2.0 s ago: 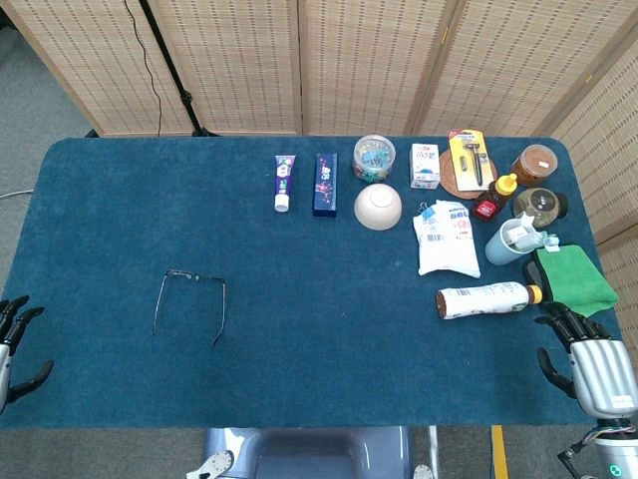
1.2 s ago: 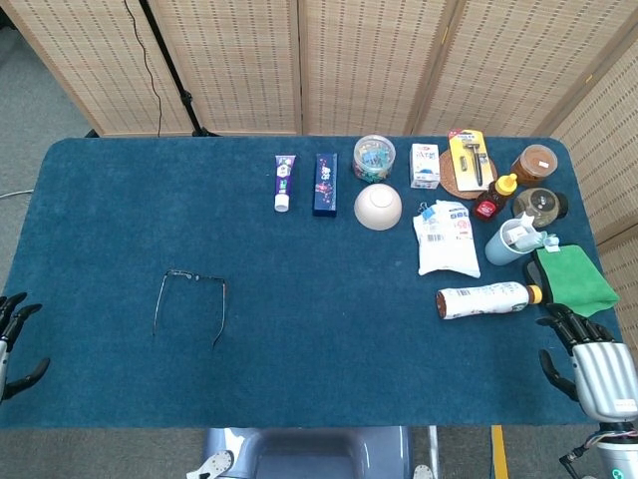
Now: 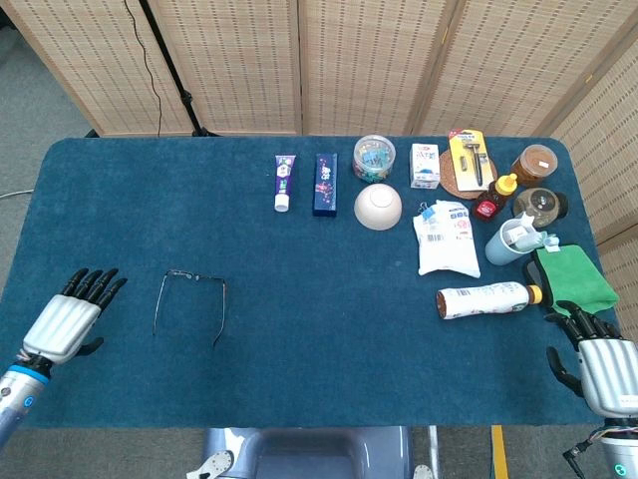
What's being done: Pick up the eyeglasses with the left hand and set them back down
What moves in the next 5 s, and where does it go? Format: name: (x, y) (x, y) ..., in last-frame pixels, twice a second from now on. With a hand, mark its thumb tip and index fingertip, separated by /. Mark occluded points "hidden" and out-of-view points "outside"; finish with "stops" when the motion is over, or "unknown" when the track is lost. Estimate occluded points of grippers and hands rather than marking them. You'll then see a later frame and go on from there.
thin-framed eyeglasses: (191, 296) (191, 296) (191, 296) (192, 296) (196, 295) (198, 294) (198, 298) (188, 308) (185, 311) (198, 307) (214, 299)
left robot hand: (102, 339)/(127, 279) (131, 317)/(161, 266) (146, 307)/(176, 258) (159, 301)/(189, 257) (166, 300)/(196, 260) (169, 300)/(198, 262) (173, 296)/(195, 269) (172, 296)/(189, 274) (177, 296)/(191, 274) (194, 289)/(208, 270) (208, 293)/(231, 261)
right robot hand: (549, 347)/(544, 317) (557, 347)/(553, 316) (564, 346)/(560, 317) (569, 347)/(566, 317) (570, 347)/(568, 318) (571, 348)/(569, 319) (573, 349)/(570, 320) (571, 349)/(569, 322) (573, 350)/(570, 325) (576, 351)/(574, 327) (579, 352)/(577, 329)

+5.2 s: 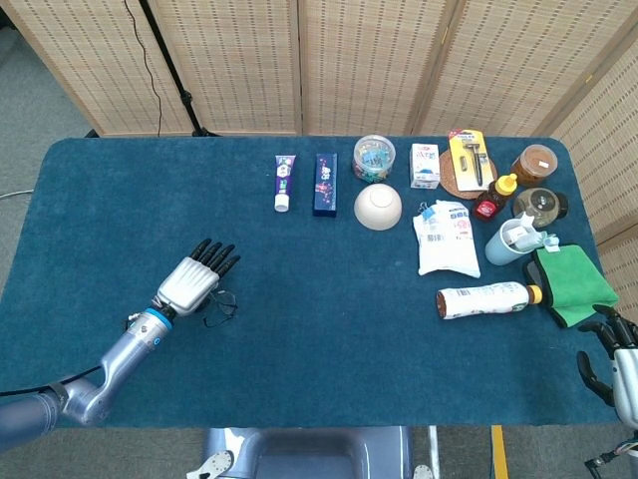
left robot hand: (210, 297)/(239, 256) (201, 306)/(230, 259) (211, 347)/(245, 299) (226, 382)/(265, 333) (238, 378)/(273, 327) (234, 352)/(262, 299) (224, 334)/(248, 281) (221, 330)/(241, 276) (234, 339)/(246, 277) (209, 317)/(228, 260) (186, 297)/(204, 251)

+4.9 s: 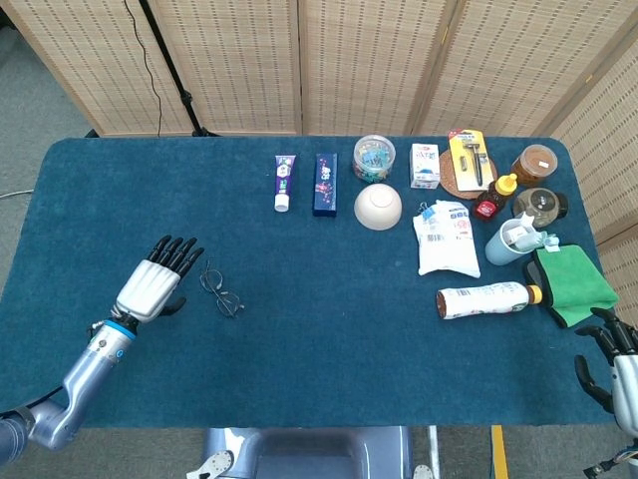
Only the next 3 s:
left robot hand: (185, 297)/(203, 249) (187, 296)/(208, 259) (208, 291)/(230, 252) (221, 288)/(242, 249) (218, 288)/(236, 247) (211, 286)/(222, 242) (147, 304)/(147, 251)
right robot hand: (578, 356)/(575, 332) (582, 357)/(579, 334) (588, 358)/(585, 335) (593, 358)/(590, 335) (591, 356)/(589, 333) (587, 354)/(585, 331) (558, 346)/(555, 323)

